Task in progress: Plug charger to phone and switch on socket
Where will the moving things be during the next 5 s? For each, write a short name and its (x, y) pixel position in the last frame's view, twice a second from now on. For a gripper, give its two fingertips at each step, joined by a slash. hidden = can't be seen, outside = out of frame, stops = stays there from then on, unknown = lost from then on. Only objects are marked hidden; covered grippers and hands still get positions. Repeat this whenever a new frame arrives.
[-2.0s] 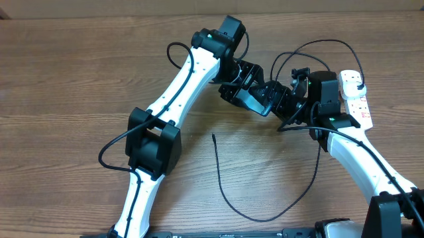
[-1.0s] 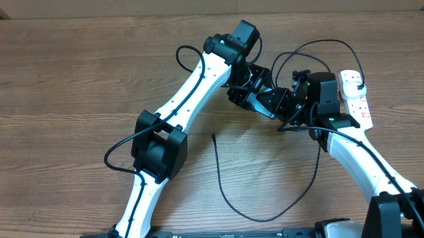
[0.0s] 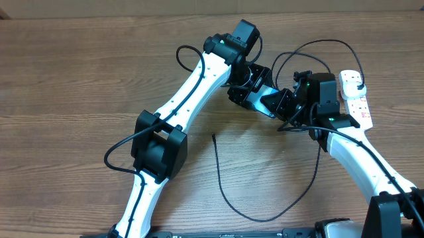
blue-screen Galaxy phone: (260, 100) (261, 100) (262, 99) (269, 91) (261, 69) (256, 60) stops
robot's left gripper: (257, 107)/(269, 87) (257, 107)/(269, 87) (247, 107)/(265, 79) (227, 87)/(245, 59) (223, 63)/(240, 35) (233, 54)/(252, 25) (243, 58)/(264, 30) (242, 58)/(260, 27) (243, 58)/(259, 29) (245, 58)/(259, 33) (247, 55)/(257, 36)
robot's right gripper: (263, 100)/(264, 100) (263, 100)/(263, 100) (266, 100)/(266, 100) (272, 91)/(272, 91) (265, 73)/(265, 73) (261, 63)/(261, 63) (259, 60)/(259, 60) stops

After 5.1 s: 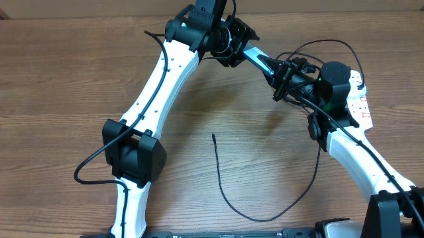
blue-screen Galaxy phone: (256, 58) (255, 58) (255, 58) (254, 58) (254, 58) (255, 58) (255, 58) (254, 58) (252, 58) (217, 53) (187, 58)
robot's left gripper: (247, 54)/(257, 37) (249, 52)/(255, 40) (249, 50)/(253, 43) (249, 51)/(253, 43) (248, 50)/(251, 46) (249, 49)/(251, 45) (249, 49)/(250, 47) (249, 49)/(249, 48) (247, 48)/(247, 47) (210, 39)/(210, 39) (189, 41)/(189, 41)
robot's right gripper: (258, 60)/(258, 60) (257, 60)/(257, 60) (257, 60)/(257, 60) (256, 60)/(256, 60) (256, 60)/(256, 60) (256, 60)/(256, 60) (257, 59)/(256, 61) (256, 57)/(253, 64) (260, 44)/(247, 76) (265, 47)/(254, 79) (252, 75)/(258, 93)

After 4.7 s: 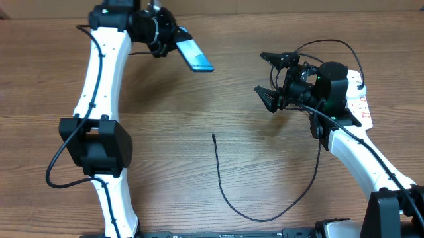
blue-screen Galaxy phone: (191, 50) (183, 66) (179, 70) (179, 67) stops
robot's left gripper: (191, 38)/(191, 38) (191, 51)/(191, 51) (191, 56)/(191, 55) (191, 52)/(191, 52) stops
robot's right gripper: (262, 56)/(257, 86) (247, 89)/(257, 101) (224, 107)/(251, 111) (221, 127)/(252, 123) (210, 142)/(238, 134) (209, 149)/(233, 141) (207, 147)/(230, 140) (206, 147)/(229, 140) (212, 145)/(223, 142) (215, 145)/(220, 143) (216, 144)/(218, 144)

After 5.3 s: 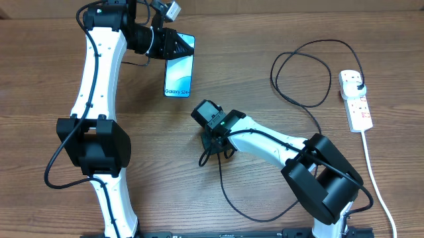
blue-screen Galaxy phone: (179, 65) (180, 63) (177, 51) (175, 38) (167, 29) (165, 26) (164, 25) (164, 23) (170, 25) stops
black charger cable plug: hidden hidden (190, 122) (178, 110) (175, 88) (176, 77) (177, 71) (178, 65) stops
robot's left gripper: (191, 51)/(191, 51) (192, 48)/(192, 48) (188, 33)/(188, 33) (185, 14)/(185, 14) (177, 4)/(177, 4) (170, 1)/(170, 1) outside outside outside stops
robot's right gripper: (217, 144)/(217, 144) (220, 144)/(220, 144) (200, 132)/(200, 132) (180, 118)/(180, 118) (177, 95)/(177, 95) (180, 75)/(180, 75) (180, 72)/(180, 72) stops

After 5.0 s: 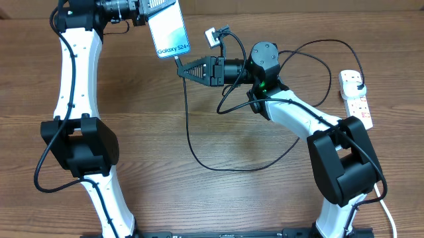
blue-screen Galaxy phone: (167, 24) (167, 24) (169, 25) (170, 26) (171, 26) (172, 26) (168, 26) (165, 26) (168, 42) (201, 61) (209, 76)
black charger cable plug: (178, 61) (178, 61) (179, 62) (179, 62) (179, 62) (179, 62) (176, 63) (173, 63) (176, 79) (203, 97) (210, 106)
robot's left gripper: outside outside (176, 0)/(176, 0) (178, 1)/(178, 0) (179, 1)/(179, 1) (180, 1)/(180, 1) (184, 3)/(184, 3) (172, 1)/(172, 1) (174, 26)/(174, 26) (209, 47)/(210, 46) (217, 70)/(217, 70)
robot's right gripper: (180, 70)/(180, 70) (180, 70)/(180, 70) (180, 70)/(180, 70) (180, 70)/(180, 70) (180, 70)/(180, 70) (180, 69)/(180, 69) (185, 59)/(188, 63) (212, 55)/(219, 64) (232, 69)/(246, 81) (254, 72)/(277, 85) (259, 72)/(283, 84)

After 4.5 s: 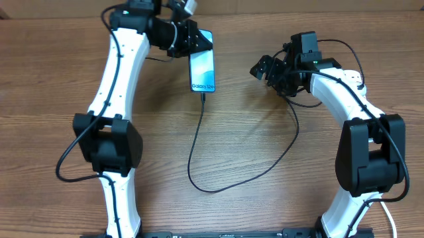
blue-screen Galaxy phone: (201, 61) (209, 76) (216, 90) (226, 95) (227, 95) (227, 94) (226, 94) (226, 96) stops
black charger cable plug: (203, 97) (210, 106) (217, 116) (227, 120) (229, 120) (228, 120) (227, 120) (227, 121) (226, 122) stops
robot's left gripper: (209, 47)/(210, 46) (217, 70)/(217, 70) (221, 80)/(221, 80) (232, 83)/(232, 83) (231, 83)/(232, 82) (230, 83)/(233, 82) (229, 83)/(235, 80) (228, 84)/(237, 79) (220, 86)/(242, 74) (214, 88)/(237, 77) (205, 89)/(228, 77)

